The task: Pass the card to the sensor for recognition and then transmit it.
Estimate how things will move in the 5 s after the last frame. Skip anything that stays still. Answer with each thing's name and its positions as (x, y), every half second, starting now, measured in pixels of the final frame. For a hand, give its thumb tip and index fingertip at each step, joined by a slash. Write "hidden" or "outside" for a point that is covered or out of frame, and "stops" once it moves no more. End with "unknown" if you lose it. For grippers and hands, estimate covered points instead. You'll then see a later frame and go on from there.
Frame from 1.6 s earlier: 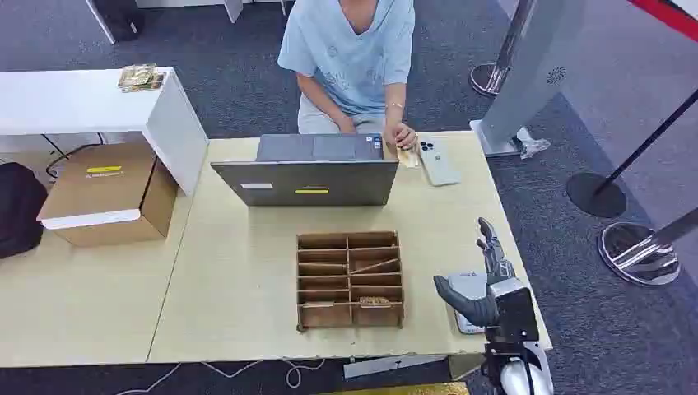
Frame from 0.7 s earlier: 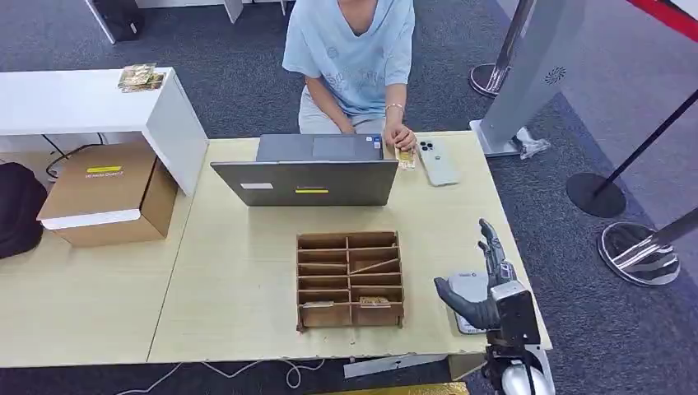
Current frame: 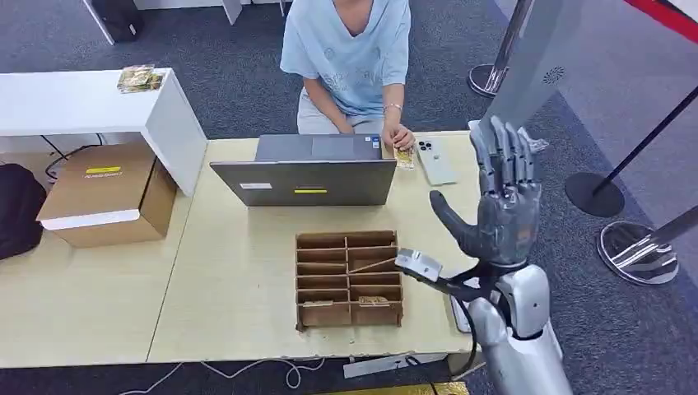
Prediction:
gold printed card: (404, 155) hidden hidden hidden hidden hidden (436, 85) (470, 125) (529, 208) (505, 300) (494, 294)
robot hand: (434, 194)/(474, 130) (422, 147)/(443, 95) (409, 99)/(411, 60) (402, 63)/(389, 35) (413, 70)/(407, 47) (425, 77)/(424, 59) (442, 91)/(447, 77) (481, 133)/(494, 119) (541, 215)/(554, 197) (517, 302)/(523, 285) (505, 297)/(507, 279)
human hand on the right: (389, 145)/(396, 147) (396, 123)/(404, 126) (402, 101)/(411, 104) (407, 84)/(418, 87) (411, 82)/(421, 88) (414, 81)/(424, 88) (405, 87)/(412, 95) (348, 122)/(342, 131) (356, 129)/(350, 137) stops

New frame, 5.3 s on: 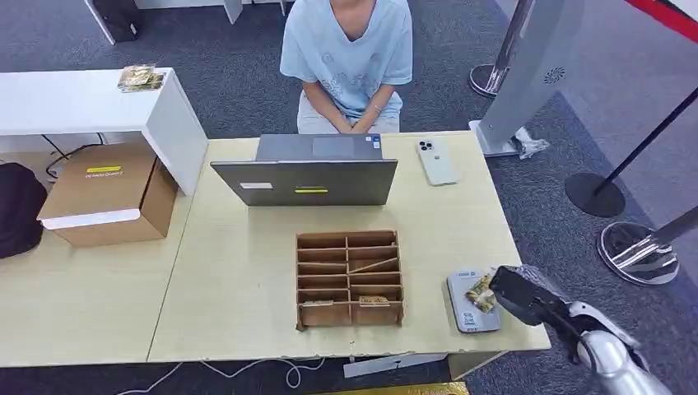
gold printed card: (487, 290) (486, 297) (485, 301) (510, 236) (523, 143) (463, 52) (403, 52) (389, 74) (391, 82) (401, 89) (416, 128)
robot hand: (497, 295)/(497, 275) (494, 299)/(494, 279) (493, 301)/(496, 276) (517, 240)/(526, 222) (529, 150)/(540, 134) (469, 59)/(475, 42) (409, 57)/(407, 39) (397, 72)/(391, 49) (400, 72)/(393, 42) (413, 58)/(428, 20) (498, 99)/(514, 79)
human hand on the right: (353, 129)/(348, 137) (353, 129)/(348, 137) (353, 129)/(348, 137) (353, 129)/(348, 137) (352, 129)/(347, 137) (351, 129)/(346, 137) (371, 105)/(373, 111) (385, 89)/(393, 94) (388, 91)/(396, 97) (398, 98)/(410, 100) (408, 131)/(425, 133)

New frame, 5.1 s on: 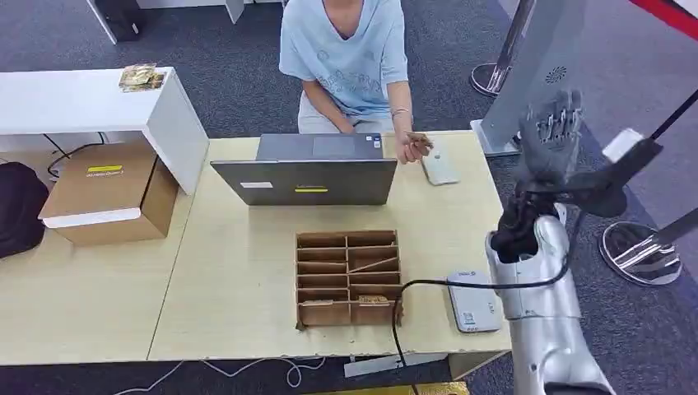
gold printed card: (418, 141) (410, 147) (405, 150) stops
robot hand: (522, 118)/(531, 105) (504, 256)/(571, 200) (458, 319)/(498, 261) (441, 328)/(463, 270) (417, 324)/(429, 264) (392, 327)/(393, 271) (381, 326)/(383, 307) (369, 325)/(362, 298) (377, 314)/(374, 296) (380, 308)/(378, 295) (380, 306)/(376, 295)
human hand on the right: (409, 140)/(426, 143) (402, 146)/(419, 149) (400, 149)/(417, 153) stops

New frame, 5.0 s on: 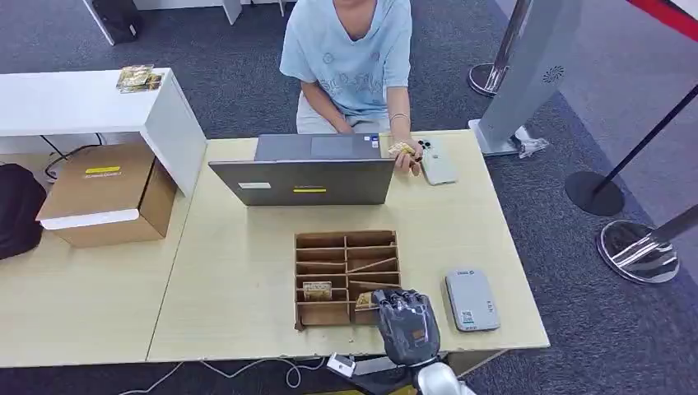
gold printed card: (401, 150) (401, 150) (401, 150) (401, 150) (401, 150) (401, 150) (400, 149) (399, 148) (395, 125) (390, 95) (393, 96)
gold printed card: (370, 303) (373, 286) (384, 248) (399, 206) (429, 152) (444, 96) (427, 57) (402, 50) (387, 57) (379, 67) (384, 75)
robot hand: (380, 306)/(376, 295) (384, 297)/(381, 284) (397, 264)/(393, 250) (412, 227)/(408, 212) (438, 173)/(438, 159) (452, 114)/(451, 100) (439, 70)/(438, 56) (412, 57)/(411, 42) (396, 60)/(393, 45) (390, 67)/(385, 51) (395, 72)/(389, 57)
human hand on the right: (397, 148)/(414, 154) (397, 148)/(414, 154) (397, 148)/(414, 154) (397, 148)/(414, 154) (397, 148)/(414, 154) (397, 148)/(414, 154) (396, 148)/(413, 155) (396, 148)/(412, 155) (390, 123)/(403, 125) (383, 89)/(392, 85) (384, 85)/(394, 86)

